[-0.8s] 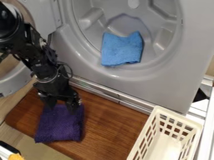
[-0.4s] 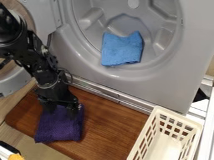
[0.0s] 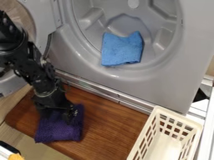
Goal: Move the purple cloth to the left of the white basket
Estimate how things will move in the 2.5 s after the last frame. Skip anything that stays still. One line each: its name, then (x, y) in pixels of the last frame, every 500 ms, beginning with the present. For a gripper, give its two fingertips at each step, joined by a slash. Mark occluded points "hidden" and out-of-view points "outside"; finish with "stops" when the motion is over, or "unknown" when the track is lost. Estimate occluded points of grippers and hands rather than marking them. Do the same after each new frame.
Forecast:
purple cloth: (60, 123) (65, 122) (71, 122) (89, 123) (121, 125) (124, 126)
black robot gripper: (46, 119)/(69, 124) (50, 121)/(72, 126) (53, 123)/(75, 128) (71, 124)/(92, 130) (103, 122)/(124, 131) (106, 125)/(126, 135)

